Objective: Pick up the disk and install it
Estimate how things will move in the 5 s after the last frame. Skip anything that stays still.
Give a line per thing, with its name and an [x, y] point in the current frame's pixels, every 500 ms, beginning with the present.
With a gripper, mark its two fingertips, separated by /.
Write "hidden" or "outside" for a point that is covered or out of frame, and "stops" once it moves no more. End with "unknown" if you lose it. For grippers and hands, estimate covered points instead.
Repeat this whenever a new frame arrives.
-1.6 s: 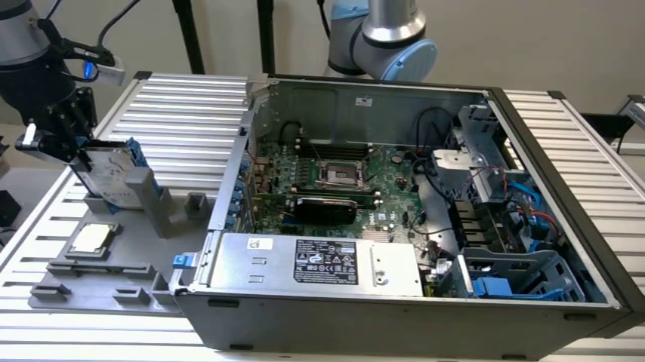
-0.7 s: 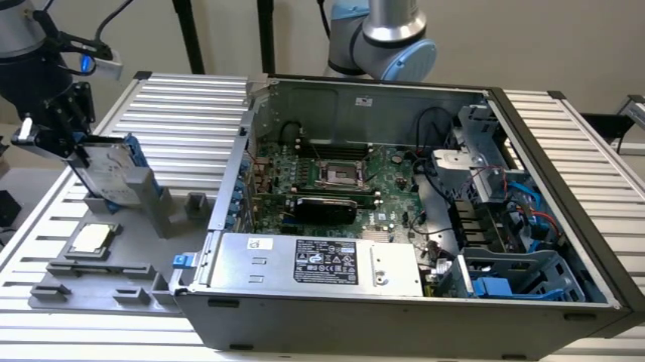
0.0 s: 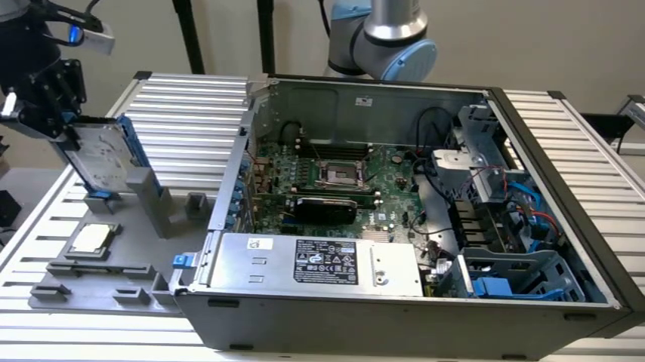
hard disk in blue caddy: [111, 160] [106, 147] [101, 135] [98, 120] [99, 106] [103, 93] [119, 86] [135, 79] [152, 72] [168, 66] [185, 66]
gripper: [80, 137]/[72, 147] [73, 124]/[65, 135] [68, 110]/[59, 121] [64, 96]/[55, 106] [66, 80]/[56, 91] [75, 63]/[65, 74] [85, 45]/[76, 55] [101, 36]/[92, 46] [119, 34]/[111, 44] [138, 35]/[131, 46] [158, 38]/[151, 49]

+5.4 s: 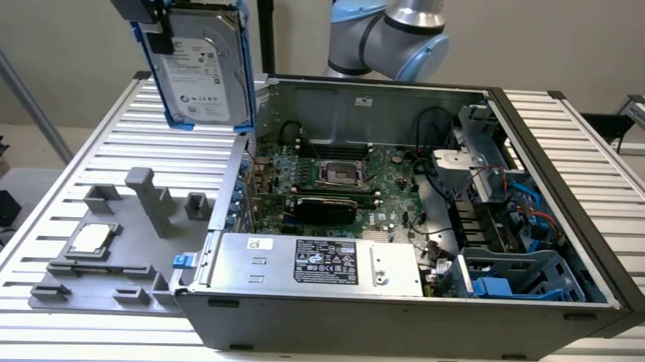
hard disk in blue caddy: [200, 68] [218, 71] [237, 73] [258, 76] [279, 78] [300, 81] [321, 83] [336, 88] [350, 94] [364, 99] [381, 106]
gripper: [174, 40]/[168, 51] [194, 42]/[189, 53] [215, 45]/[210, 56] [235, 48]/[232, 59] [256, 50]/[253, 62] [277, 53]/[275, 65] [297, 56]/[296, 68] [311, 60]/[311, 73] [322, 65]/[322, 79] [335, 72]/[336, 85] [352, 78]/[354, 93]

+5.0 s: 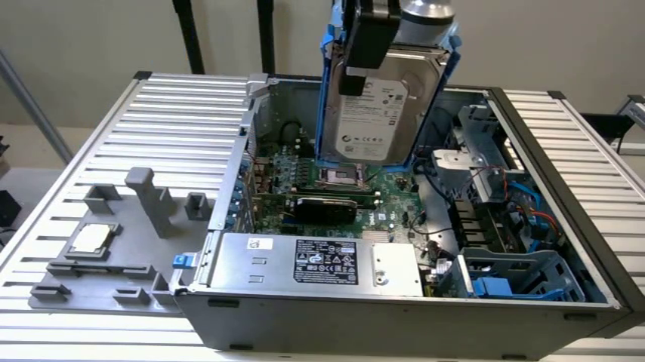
hard disk in blue caddy: [381, 106] [399, 114] [418, 123] [436, 131] [456, 142] [475, 154] [494, 166] [511, 179] [528, 192] [549, 204] [565, 213]
gripper: [352, 78]/[354, 93] [369, 86]/[371, 101] [386, 94]/[390, 110] [405, 103]/[409, 120] [424, 112]/[429, 130] [443, 122]/[449, 141] [460, 135]/[468, 155] [479, 150]/[488, 172] [502, 163]/[512, 186] [529, 173]/[542, 197] [554, 181]/[568, 205]

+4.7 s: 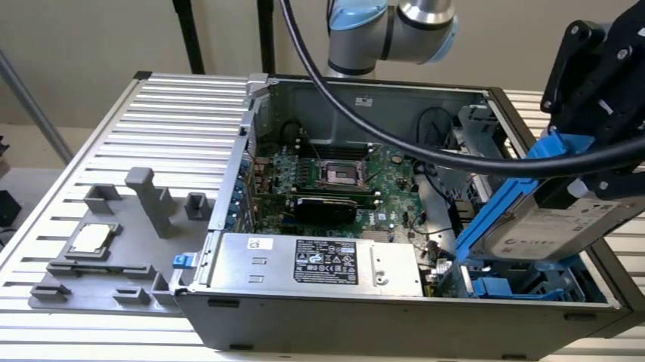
hard disk in blue caddy: [557, 208] [571, 216] [577, 221] [573, 222] [568, 223] [564, 225] [561, 226] [559, 228] [556, 230] stops
gripper: [540, 177]/[552, 201] [564, 183]/[578, 207] [566, 190]/[580, 213] [558, 193]/[571, 216] [553, 190]/[566, 213] [550, 191]/[562, 213] [547, 194]/[559, 216] [544, 196]/[556, 218] [542, 198]/[554, 220] stops

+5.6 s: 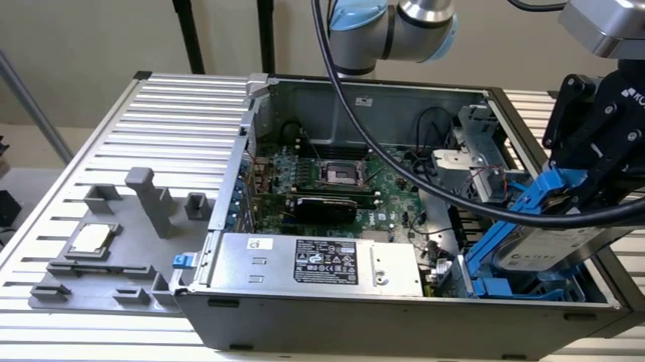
hard disk in blue caddy: [551, 232] [551, 232] [550, 232] [550, 232] [549, 231] [549, 232] [547, 233] [546, 235] [544, 237] [541, 239] [540, 241]
gripper: [538, 200]/[549, 222] [537, 200]/[548, 222] [537, 199]/[548, 221] [536, 199]/[547, 221] [536, 200]/[547, 221] [535, 201]/[546, 222] [533, 203]/[544, 224] [530, 205]/[541, 226] [527, 208]/[537, 229] [524, 211]/[533, 232] [522, 213]/[532, 234]

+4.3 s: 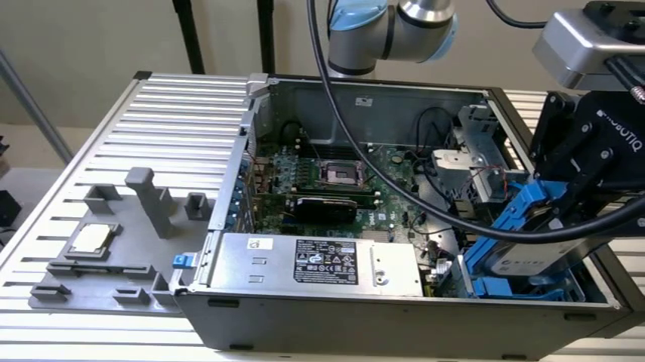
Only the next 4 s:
hard disk in blue caddy: [542, 238] [540, 240] [539, 242] [537, 243] [514, 271] [500, 288] stops
gripper: [525, 210]/[535, 231] [523, 212]/[532, 233] [521, 214]/[531, 235] [519, 215]/[529, 236] [517, 212]/[530, 240] [517, 212]/[530, 241] [517, 212]/[530, 241] [520, 219]/[527, 234] [523, 226]/[523, 227]

